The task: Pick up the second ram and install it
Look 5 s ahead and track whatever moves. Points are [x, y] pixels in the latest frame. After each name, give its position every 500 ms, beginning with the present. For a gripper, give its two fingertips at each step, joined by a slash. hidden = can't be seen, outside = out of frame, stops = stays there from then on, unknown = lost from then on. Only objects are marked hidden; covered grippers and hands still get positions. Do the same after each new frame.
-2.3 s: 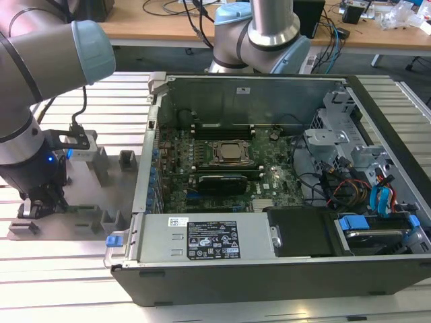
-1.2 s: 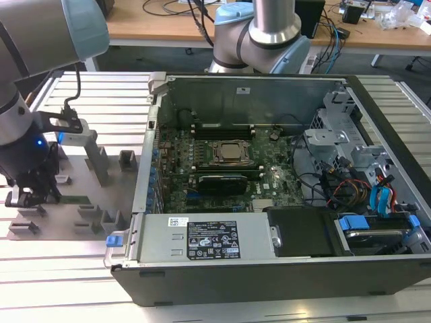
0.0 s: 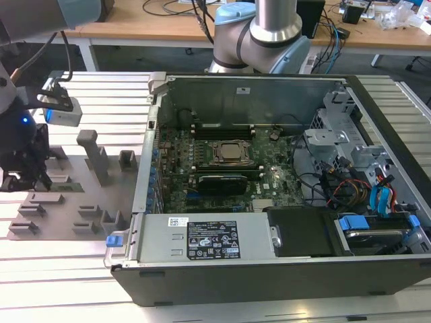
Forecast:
green RAM stick: [42, 187] [37, 180] [32, 172] [26, 166] [21, 159] [15, 152] [7, 145] [5, 140] [2, 136] [3, 133] [18, 133]
gripper: [48, 185]/[48, 187] [44, 178]/[43, 180] [38, 170]/[37, 172] [34, 164]/[33, 166] [28, 156]/[27, 158] [24, 150]/[23, 152] [20, 144]/[18, 146] [14, 135]/[12, 137] [10, 129]/[8, 131] [11, 129]/[9, 131] [28, 129]/[27, 131]

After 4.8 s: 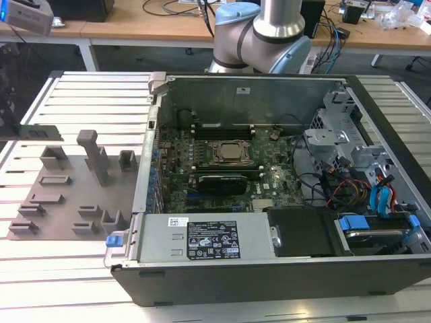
green RAM stick: [7, 133] [33, 133] [52, 132] [67, 132] [84, 132] [102, 132] [118, 132] [129, 132] [141, 131] [152, 131] [162, 131]
gripper: [22, 129]/[21, 131] [41, 129]/[39, 131] [62, 129]/[61, 131] [79, 129]/[78, 131] [95, 129]/[94, 131] [108, 129]/[108, 131] [126, 129]/[125, 131] [139, 129]/[139, 131] [150, 129]/[149, 131] [161, 129]/[160, 131] [168, 129]/[168, 131]

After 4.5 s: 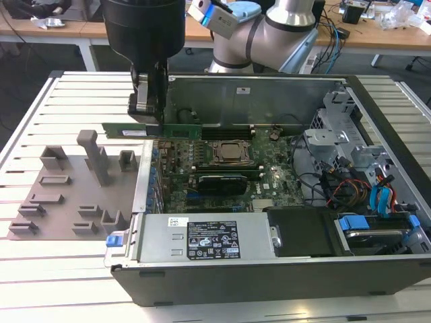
green RAM stick: [152, 131] [162, 131] [173, 130] [185, 127] [197, 125] [209, 123] [222, 123] [235, 123] [247, 124] [251, 126] [253, 131]
gripper: [161, 129]/[160, 131] [168, 129]/[168, 131] [179, 128]/[179, 130] [191, 126]/[191, 128] [204, 121]/[204, 123] [211, 121]/[211, 123] [229, 118]/[230, 120] [242, 119]/[242, 120] [252, 122]/[252, 123] [254, 125]/[255, 127] [256, 130]/[256, 131]

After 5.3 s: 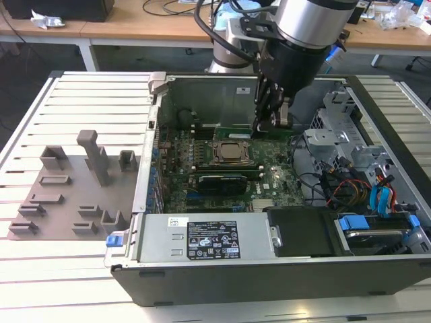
green RAM stick: [254, 135] [254, 136] [254, 138] [255, 139] [254, 143] [253, 147] [252, 150] [253, 151] [255, 152] [257, 152] [259, 153]
gripper: [256, 133]/[256, 134] [258, 135]/[258, 137] [259, 134]/[259, 136] [258, 136]/[258, 138] [257, 141]/[257, 143] [256, 146]/[256, 147] [255, 149]/[255, 151] [255, 150]/[255, 152] [254, 150]/[255, 152] [255, 150]/[256, 152] [262, 151]/[262, 152]

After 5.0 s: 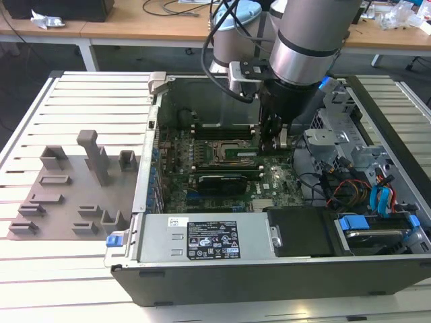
green RAM stick: [259, 153] [257, 151] [256, 149] [255, 148] [253, 148] [250, 148] [246, 149] [243, 149] [242, 150] [241, 151] [238, 153]
gripper: [262, 151]/[262, 152] [259, 150]/[259, 151] [257, 148]/[258, 149] [257, 146]/[257, 148] [256, 145]/[256, 147] [250, 145]/[250, 146] [246, 146]/[246, 148] [245, 148]/[245, 149] [244, 149]/[244, 150] [243, 149]/[243, 151] [241, 151]/[241, 152]

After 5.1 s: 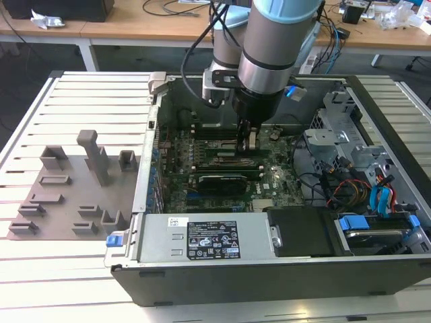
green RAM stick: [237, 153] [233, 159] [231, 162] [230, 163] stops
gripper: [240, 152]/[240, 153] [235, 157]/[235, 158] [233, 160]/[233, 162] [232, 161]/[232, 163] [231, 162]/[231, 163] stops

